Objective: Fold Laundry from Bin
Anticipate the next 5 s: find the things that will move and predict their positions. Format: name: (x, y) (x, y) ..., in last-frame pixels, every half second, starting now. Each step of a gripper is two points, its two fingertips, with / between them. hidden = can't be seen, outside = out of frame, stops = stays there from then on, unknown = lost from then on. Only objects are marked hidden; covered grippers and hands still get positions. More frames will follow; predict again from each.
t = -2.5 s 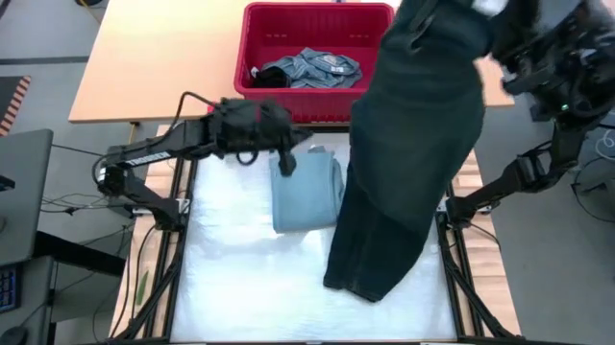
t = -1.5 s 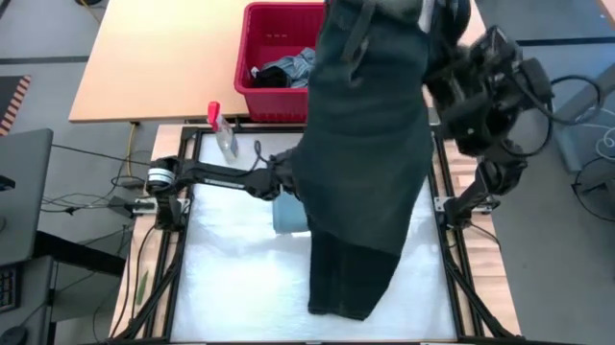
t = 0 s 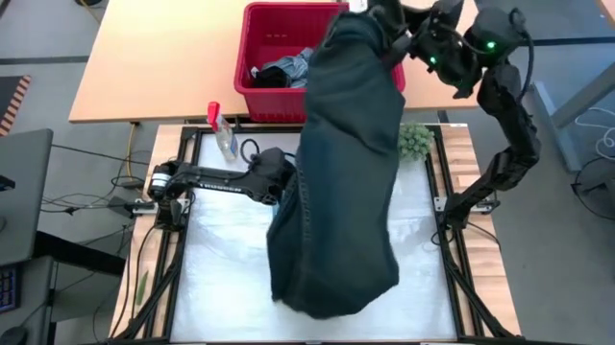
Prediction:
dark blue jeans: (341, 177) (305, 193) (294, 202) (270, 178) (236, 182) (221, 198) (221, 197) (218, 196) (228, 200) (248, 199) (318, 189)
robot's left gripper: (360, 229)/(360, 229) (299, 207)/(299, 207) (311, 184)/(311, 184) (309, 156)/(309, 156) (233, 176)/(233, 176) (248, 175)/(248, 175) (249, 174)/(249, 174) (239, 181)/(239, 181) (252, 197)/(252, 197) (254, 203)/(254, 203) (272, 198)/(263, 209)
robot's right gripper: (380, 10)/(395, 1) (386, 71)/(402, 55) (393, 107)/(401, 87) (382, 149)/(383, 128) (345, 190)/(338, 164) (300, 193)/(302, 176) (289, 176)/(290, 170) (287, 174)/(289, 169) (281, 169)/(290, 161) (296, 157)/(303, 148) (335, 155)/(336, 153)

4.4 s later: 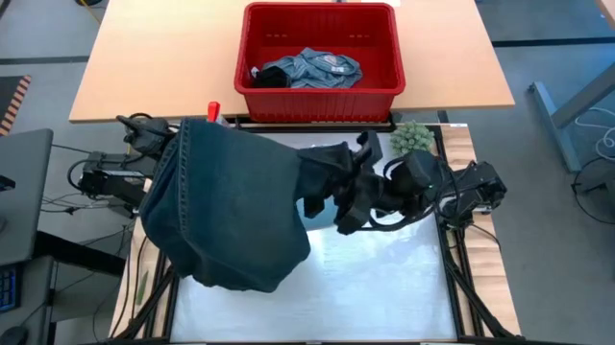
dark blue jeans: (234, 201) (304, 191) (374, 181) (397, 185) (389, 198) (381, 210) (378, 213) (373, 211) (358, 206) (352, 199) (327, 170)
robot's left gripper: (253, 203)/(253, 203) (266, 203)/(258, 210) (272, 192)/(265, 207) (314, 215)/(306, 228) (329, 219)/(323, 231) (319, 221)/(317, 230) (322, 218)/(318, 227) (323, 201)/(320, 209) (321, 190)/(317, 199) (318, 175)/(317, 176) (307, 114)/(307, 114)
robot's right gripper: (292, 163)/(306, 148) (320, 162)/(320, 161) (392, 134)/(392, 132) (425, 134)/(425, 133) (419, 150)/(419, 148) (411, 155)/(411, 154) (411, 156)/(411, 154) (399, 151)/(399, 150) (373, 139)/(373, 137) (372, 140)/(375, 132) (403, 121)/(404, 100)

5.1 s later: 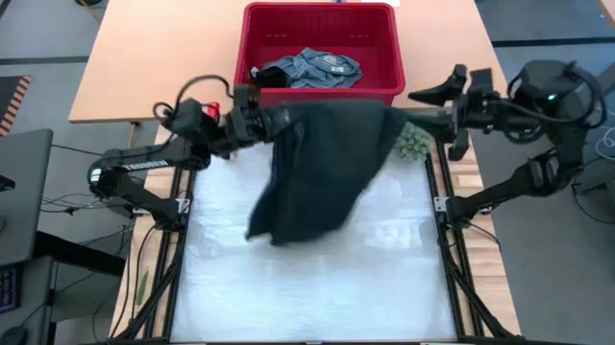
dark blue jeans: (322, 165) (315, 176) (308, 191) (316, 179) (349, 142) (371, 120) (380, 155) (386, 203) (393, 251) (390, 240) (385, 227)
robot's left gripper: (305, 106)/(305, 106) (315, 127)/(315, 127) (316, 139)/(316, 139) (316, 137)/(315, 136) (286, 137)/(284, 139) (268, 125)/(269, 128) (278, 146)/(280, 149) (302, 191)/(302, 195) (330, 224)/(328, 230) (326, 207)/(323, 227) (329, 185)/(328, 203)
robot's right gripper: (410, 116)/(411, 95) (377, 136)/(379, 111) (336, 161)/(337, 132) (326, 160)/(326, 158) (374, 86)/(375, 84) (383, 91)/(384, 89) (383, 254)/(384, 252) (422, 308)/(422, 306) (400, 290)/(400, 288) (391, 221)/(391, 220) (377, 203)/(377, 202)

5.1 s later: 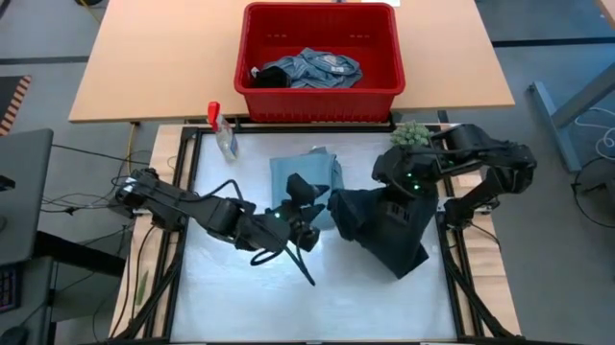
dark blue jeans: (384, 225) (385, 230) (386, 234) (379, 239) (370, 244) (372, 248) (351, 234) (336, 234) (323, 238) (310, 243) (307, 242)
robot's left gripper: (329, 186)/(325, 202) (346, 199)/(341, 217) (349, 217)/(344, 229) (345, 219)/(345, 219) (339, 213)/(339, 213) (339, 219)/(339, 219) (328, 188)/(328, 189) (306, 83)/(306, 84) (308, 210)/(308, 210) (288, 255)/(288, 255) (275, 259)/(275, 259)
robot's right gripper: (377, 207)/(378, 205) (377, 215)/(377, 213) (373, 224)/(373, 222) (376, 231)/(376, 226) (393, 251)/(390, 233) (407, 266)/(405, 258) (392, 220)/(391, 218) (365, 108)/(365, 106) (359, 222)/(359, 220) (350, 295)/(349, 293) (341, 287)/(340, 286)

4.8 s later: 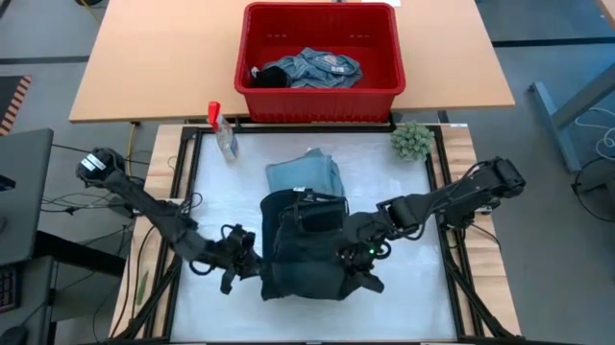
dark blue jeans: (307, 244) (307, 240) (299, 217) (301, 216) (302, 216) (302, 215) (302, 215) (302, 214) (302, 212) stops
folded light blue jeans: (306, 192) (305, 192) (303, 175) stops
robot's left gripper: (273, 273)/(273, 273) (280, 221)/(280, 221) (275, 189)/(276, 189) (268, 196)/(274, 203) (274, 184)/(277, 193) (303, 193)/(306, 208) (288, 182)/(292, 201) (289, 193)/(289, 194) (294, 200)/(294, 201) (290, 175)/(290, 175) (284, 180)/(284, 180)
robot's right gripper: (345, 303)/(344, 302) (332, 240)/(332, 239) (328, 211)/(328, 210) (329, 211)/(329, 210) (329, 210)/(329, 209) (329, 211)/(330, 210) (330, 211)/(331, 210) (334, 210)/(335, 205) (351, 200)/(352, 188) (334, 197)/(333, 183) (302, 185)/(302, 183)

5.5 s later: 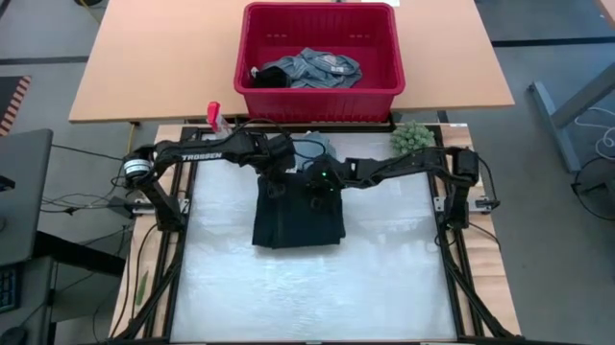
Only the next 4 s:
robot's right gripper: (309, 187)/(309, 187) (309, 188)/(309, 187) (310, 190)/(310, 190) (311, 217)/(311, 216) (321, 235)/(321, 234) (306, 193)/(306, 193) (303, 190)/(304, 190) (298, 204)/(298, 203) (301, 212)/(301, 212)

